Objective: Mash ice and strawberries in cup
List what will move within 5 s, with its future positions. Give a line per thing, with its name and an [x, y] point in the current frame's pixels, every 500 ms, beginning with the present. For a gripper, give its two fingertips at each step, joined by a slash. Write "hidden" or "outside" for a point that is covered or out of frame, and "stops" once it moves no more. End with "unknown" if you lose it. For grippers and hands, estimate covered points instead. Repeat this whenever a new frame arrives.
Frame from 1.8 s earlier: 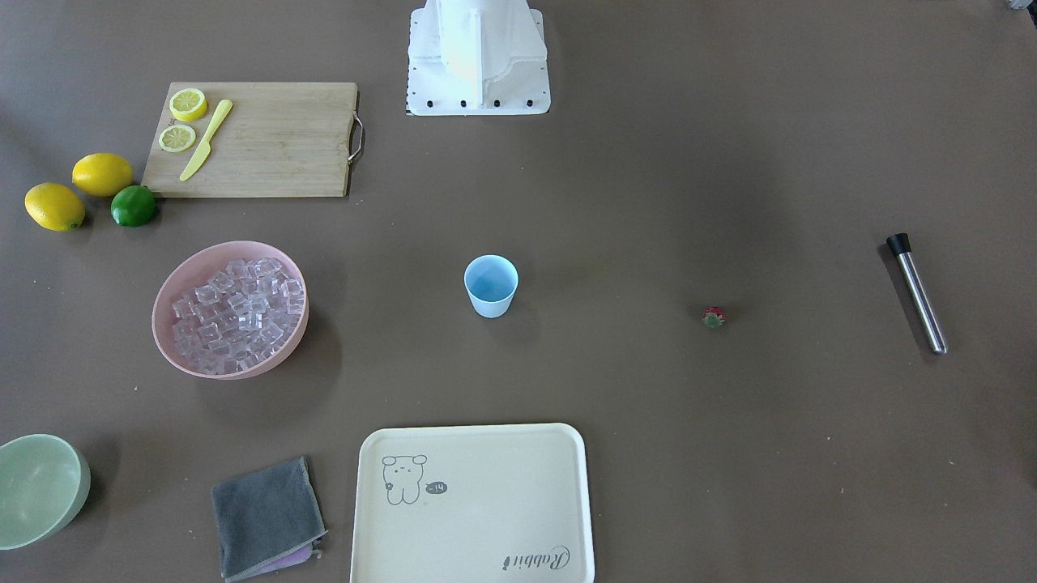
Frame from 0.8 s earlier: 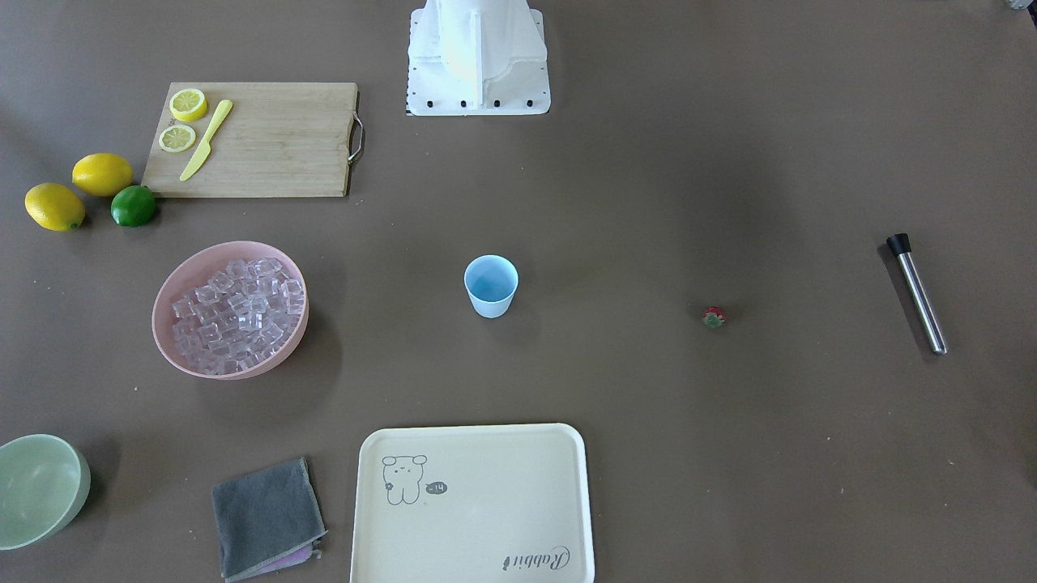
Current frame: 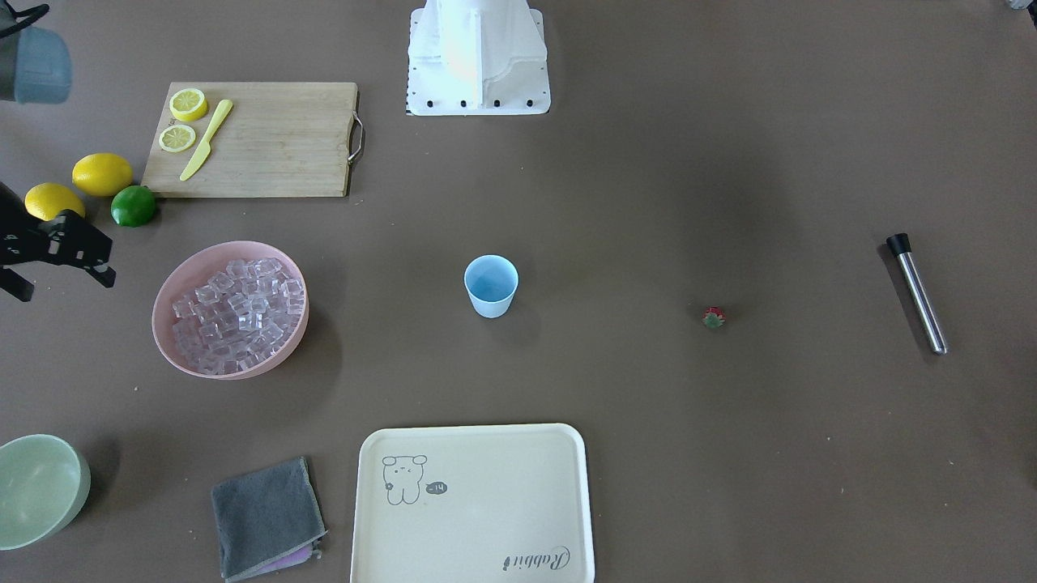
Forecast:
robot's left gripper: outside outside outside outside stops
robot's right gripper: [159, 286]/[84, 302] [245, 280]/[177, 302] [253, 284]/[188, 306] [246, 287]/[182, 307] [245, 287]/[185, 306] [246, 288]/[195, 304] [255, 288]/[205, 304] [270, 294]/[220, 307] [275, 302]/[227, 308] [275, 302]/[230, 302] [278, 302]/[240, 301]

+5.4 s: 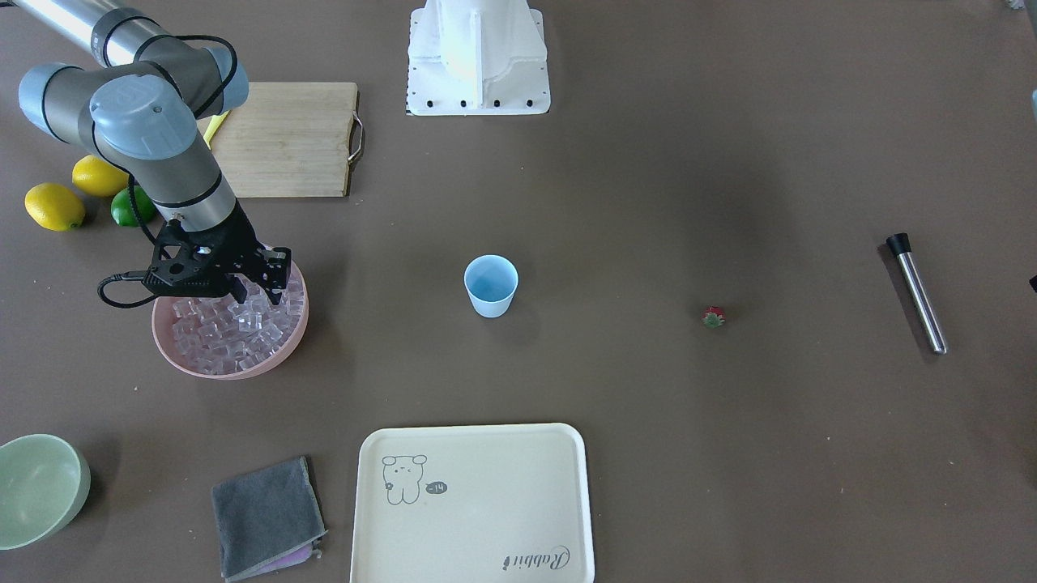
clear ice cube: [258, 303] [258, 303] [258, 303] [259, 301] [266, 291] [297, 279] [383, 259] [443, 250] [461, 260] [473, 267] [478, 270]
robot's right gripper: [279, 301]/[247, 300] [279, 301]/[249, 300] [278, 304]/[248, 303] [275, 307]/[252, 306] [271, 302]/[254, 302] [308, 282]/[291, 283] [396, 258]/[379, 260] [471, 257]/[454, 259] [488, 266]/[471, 269] [484, 276]/[467, 278] [489, 280]/[472, 282]

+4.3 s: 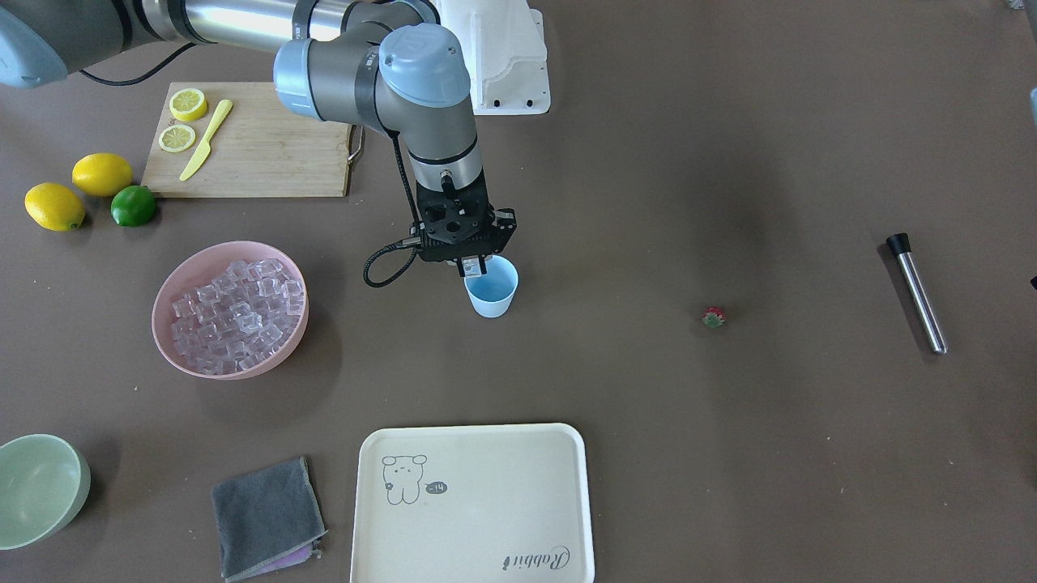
clear ice cube: [472, 266] [476, 269] [480, 273] [484, 282] [488, 291] stops
robot's right gripper: [484, 273]/[467, 275] [487, 279]/[470, 281] [495, 280]/[478, 282] [500, 282]/[481, 284] [519, 281]/[472, 286] [488, 305]/[424, 315] [357, 301]/[292, 321] [257, 298]/[196, 320] [246, 331]/[191, 350] [265, 300]/[209, 317] [282, 292]/[230, 311]

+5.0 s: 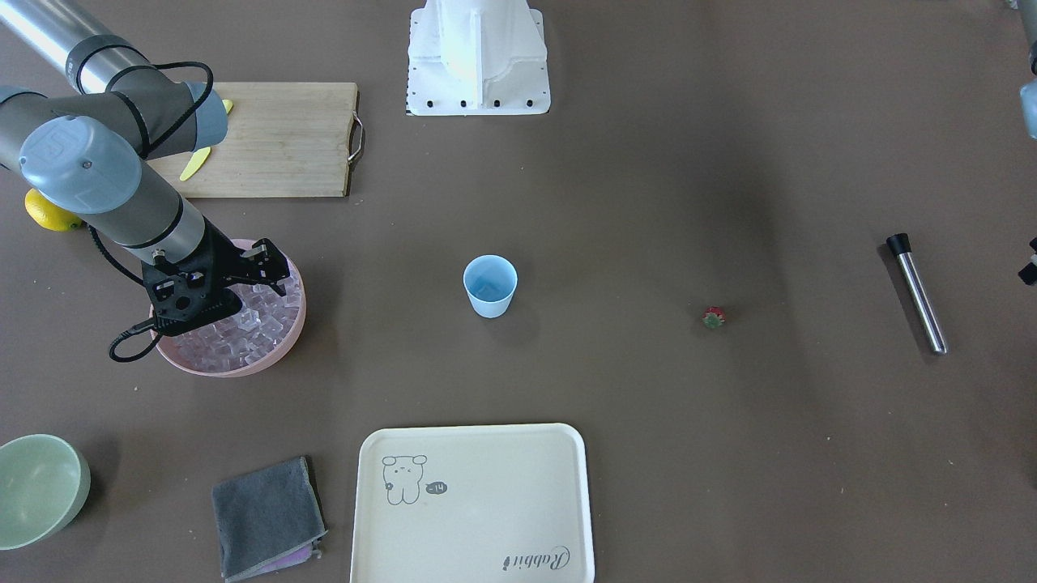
clear ice cube: [248, 321] [248, 321] [248, 321] [248, 321] [248, 321] [248, 321] [248, 321] [248, 320] [249, 318] [255, 314] [288, 303]
robot's right gripper: [282, 292]/[230, 311] [268, 299]/[217, 321] [265, 306]/[214, 326] [268, 306]/[222, 324] [271, 306]/[230, 321] [271, 307]/[232, 322] [270, 310]/[234, 324] [269, 311]/[237, 323] [266, 313]/[243, 321] [266, 311]/[248, 317] [272, 302]/[254, 308]

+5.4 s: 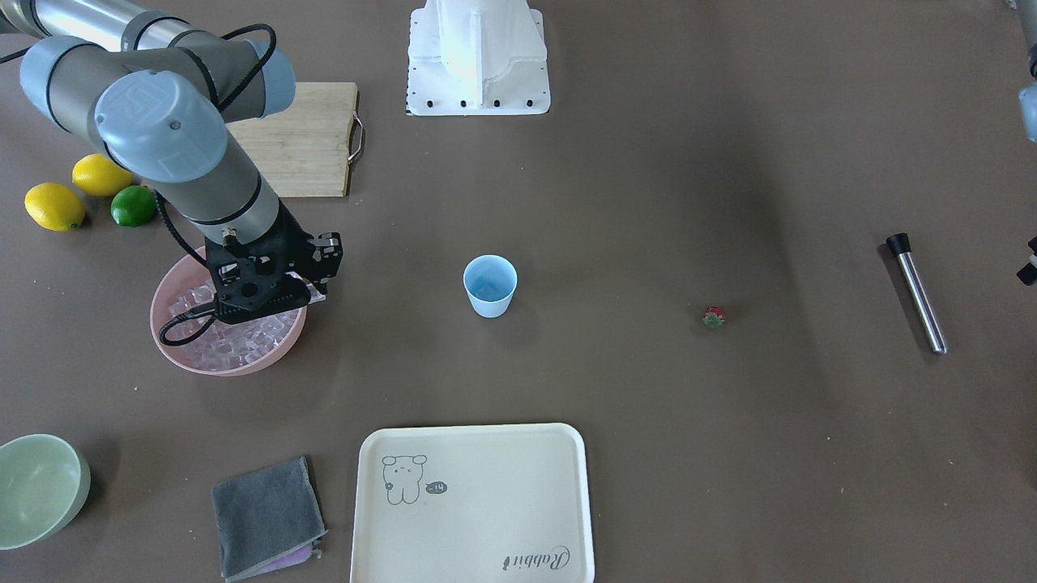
clear ice cube: [313, 295] [396, 275] [473, 258] [478, 265] [483, 272] [488, 280] [488, 284] stops
robot's right gripper: [321, 291]/[301, 296] [422, 262]/[402, 266] [485, 257]/[466, 259] [494, 267]/[475, 268] [496, 274]/[477, 275] [499, 280]/[480, 282] [515, 277]/[470, 280] [499, 282]/[438, 286] [390, 297]/[329, 305] [289, 298]/[228, 302] [246, 301]/[189, 301]

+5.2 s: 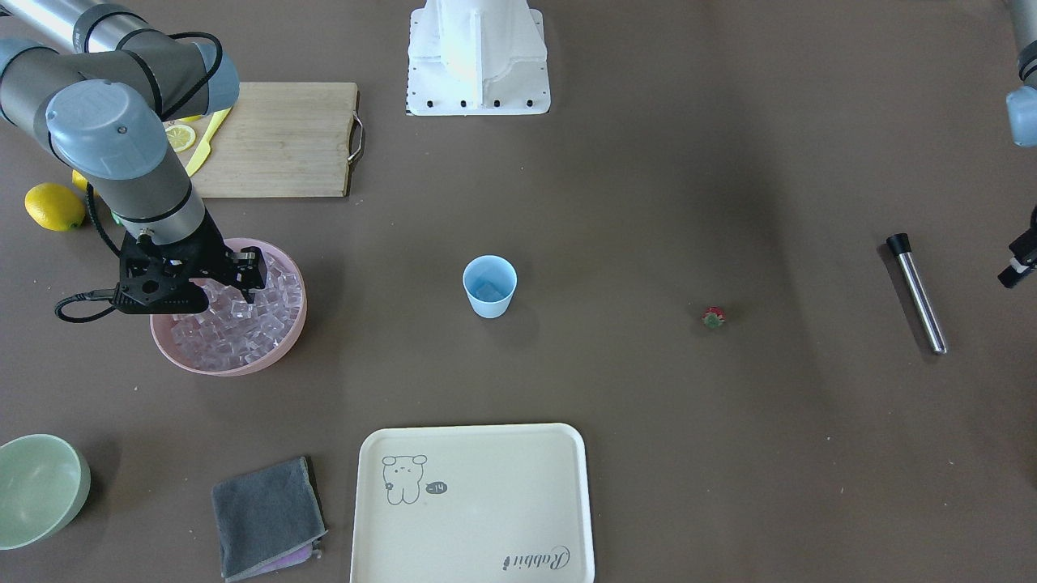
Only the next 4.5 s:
robot's right gripper: [251, 299]/[196, 299] [260, 294]/[207, 294] [267, 295]/[215, 296] [271, 313]/[221, 318] [267, 309]/[219, 313] [261, 301]/[212, 304] [265, 301]/[217, 305] [261, 303]/[227, 306] stops

